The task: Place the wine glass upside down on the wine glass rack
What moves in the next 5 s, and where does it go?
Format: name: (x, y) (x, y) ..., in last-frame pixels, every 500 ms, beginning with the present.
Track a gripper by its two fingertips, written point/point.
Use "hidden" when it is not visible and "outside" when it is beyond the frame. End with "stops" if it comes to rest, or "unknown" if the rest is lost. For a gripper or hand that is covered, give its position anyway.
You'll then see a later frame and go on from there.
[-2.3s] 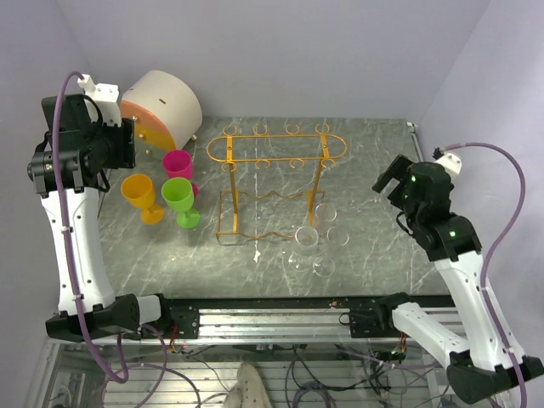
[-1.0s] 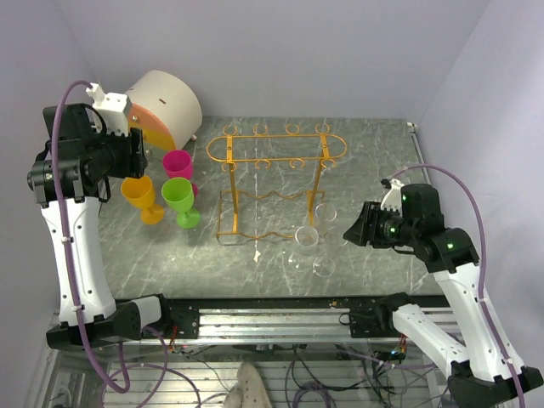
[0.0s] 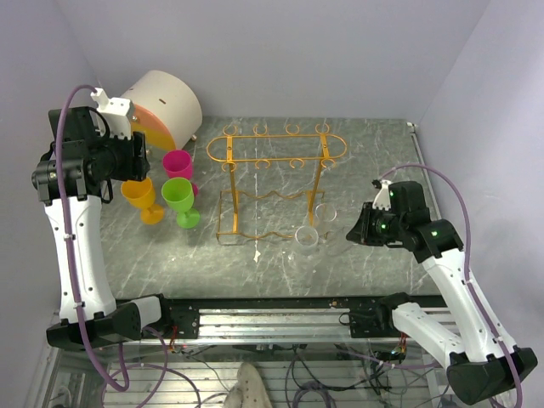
clear wine glass: (332, 247) (344, 237) (364, 229) (403, 163) (372, 79) (261, 74) (244, 75) (235, 79) stops
robot's left gripper: (129, 163)/(151, 166) (134, 157)/(155, 161) (136, 156)/(157, 160) (124, 136)/(150, 135) (173, 103)/(184, 88) (227, 83)/(226, 62) (235, 77)/(234, 57) (234, 66)/(233, 52) (234, 65)/(233, 52) (234, 66)/(233, 56) (234, 63)/(234, 59)
robot's right gripper: (348, 236)/(350, 236) (366, 225)/(368, 225) (382, 223)/(384, 223) (438, 166)/(440, 166) (401, 87)/(403, 88) (290, 76)/(292, 76) (275, 78)/(277, 77) (263, 88)/(266, 87) (262, 94)/(264, 94) stops

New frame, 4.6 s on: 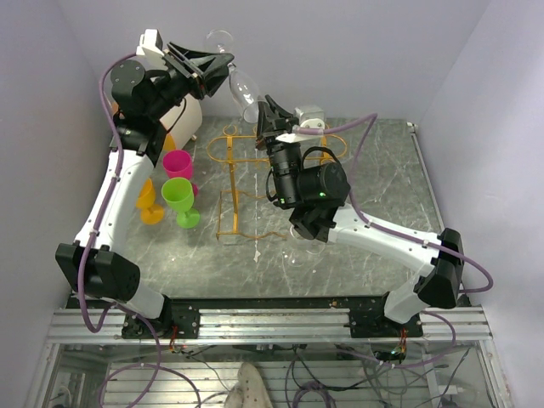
clear wine glass: (239, 82) (238, 82) (233, 83) (216, 75) (200, 67) (204, 90) (208, 108) (217, 123) (225, 136) (228, 143) (231, 150)
robot's left gripper: (235, 66)/(233, 56) (234, 63)/(234, 59) (233, 60)/(233, 57) (223, 51)/(224, 51) (194, 41)/(196, 42) (204, 78)/(206, 79) (207, 97)/(208, 99) (226, 112)/(227, 113) (228, 130)/(228, 132) (234, 139)/(235, 140) (234, 141)/(234, 142)
robot's right gripper: (262, 95)/(264, 95) (259, 96)/(262, 96) (235, 109)/(258, 103) (239, 125)/(269, 114) (287, 122)/(317, 114) (306, 135)/(334, 130) (311, 141)/(339, 138) (323, 142)/(351, 139) (321, 143)/(350, 141) (316, 145)/(344, 142) (315, 145)/(344, 142)

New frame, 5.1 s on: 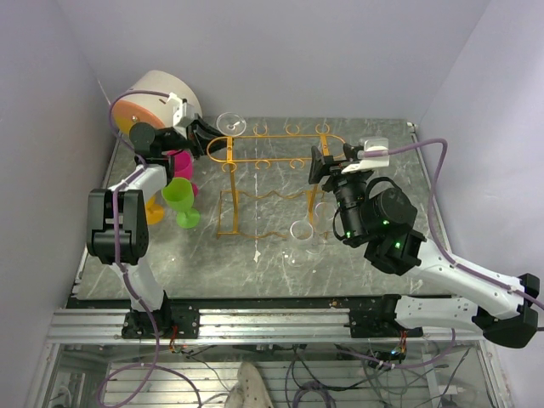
clear wine glass: (320, 226) (320, 226) (320, 226) (320, 226) (320, 226) (320, 226) (321, 226) (323, 226) (324, 225) (331, 229) (336, 238)
robot's left gripper: (234, 142)/(234, 144) (234, 144)/(234, 150) (228, 133)/(230, 156) (203, 120)/(208, 146) (193, 115)/(198, 142) (170, 106)/(175, 127) (158, 82)/(162, 97) (163, 94)/(163, 103) (170, 122)/(170, 125) (171, 128)/(173, 135) (176, 145)/(176, 147)
robot's right gripper: (314, 145)/(343, 143) (312, 146)/(341, 143) (313, 147)/(342, 144) (322, 152)/(354, 152) (333, 207)/(357, 213) (336, 202)/(351, 209) (328, 204)/(342, 210) (333, 207)/(338, 210) (337, 212)/(340, 213) (347, 221)/(349, 222) (349, 227)/(352, 227)

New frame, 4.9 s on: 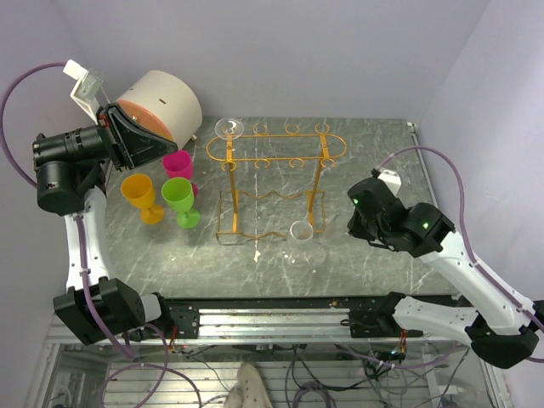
clear wine glass: (337, 235) (331, 250) (331, 255) (331, 252) (339, 233) (361, 203) (393, 149) (368, 93) (312, 87) (275, 87) (264, 90)
robot's left gripper: (176, 145)/(176, 146) (176, 144)/(176, 146) (176, 145)/(177, 147) (177, 147)/(177, 149) (167, 105)/(167, 105) (177, 56)/(177, 56) (193, 85)/(194, 85) (228, 99)/(228, 94) (252, 86)/(252, 79) (255, 84)/(254, 77) (251, 82)/(251, 75)
robot's right gripper: (351, 224)/(353, 224) (343, 237)/(346, 237) (341, 246)/(349, 246) (344, 251)/(345, 251) (353, 228)/(355, 228) (374, 212)/(376, 212) (414, 154)/(416, 154) (382, 100)/(384, 100) (333, 96)/(335, 96) (294, 105)/(296, 104) (290, 104)/(292, 104)

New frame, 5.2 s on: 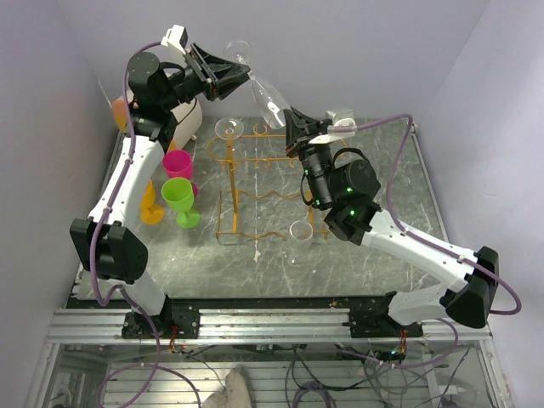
clear wine glass: (262, 90) (253, 93) (245, 93) (235, 91) (214, 127) (219, 150) (223, 173) (226, 186) (228, 189) stops
robot's left gripper: (249, 76)/(249, 68) (247, 74)/(248, 69) (245, 71)/(245, 69) (239, 50)/(240, 49) (220, 106)/(221, 107) (226, 171)/(227, 172) (232, 175)/(233, 176) (231, 174)/(233, 175) (232, 178)/(233, 179) (230, 177)/(231, 178) (224, 176)/(234, 182)
robot's right gripper: (287, 107)/(288, 107) (279, 112)/(281, 112) (266, 121)/(268, 121) (253, 129)/(285, 120) (312, 116)/(346, 111) (302, 127)/(336, 121) (309, 130)/(341, 125) (317, 133)/(349, 127) (315, 136)/(347, 130) (312, 136)/(344, 131) (305, 145)/(338, 138)

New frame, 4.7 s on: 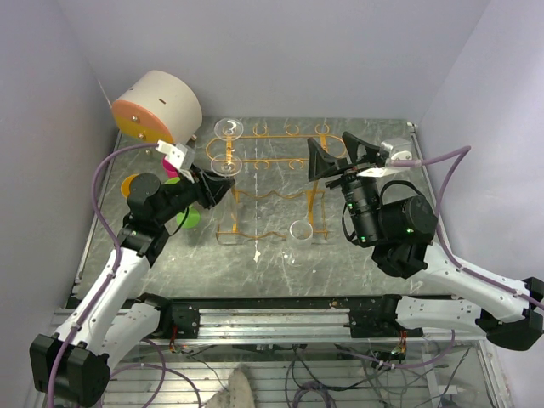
wider clear wine glass: (299, 241) (299, 241) (299, 241) (299, 241) (299, 241) (299, 241) (295, 242) (301, 247) (315, 256) (311, 241) (300, 210)
robot's left gripper: (226, 175)/(233, 180) (224, 178)/(233, 184) (214, 190)/(233, 202) (179, 188)/(207, 204) (148, 193)/(182, 203) (145, 196)/(179, 206) (157, 199)/(188, 211) (158, 199)/(189, 212) (157, 200)/(188, 213) (167, 199)/(195, 216) (187, 181)/(205, 184)
robot's right gripper: (311, 137)/(343, 131) (316, 165)/(347, 157) (315, 221)/(340, 218) (306, 228)/(325, 229) (305, 229)/(321, 231) (305, 231)/(318, 232) (304, 229)/(309, 230) (311, 242)/(315, 243) (325, 260)/(327, 260) (329, 247)/(330, 247) (329, 214)/(330, 214)

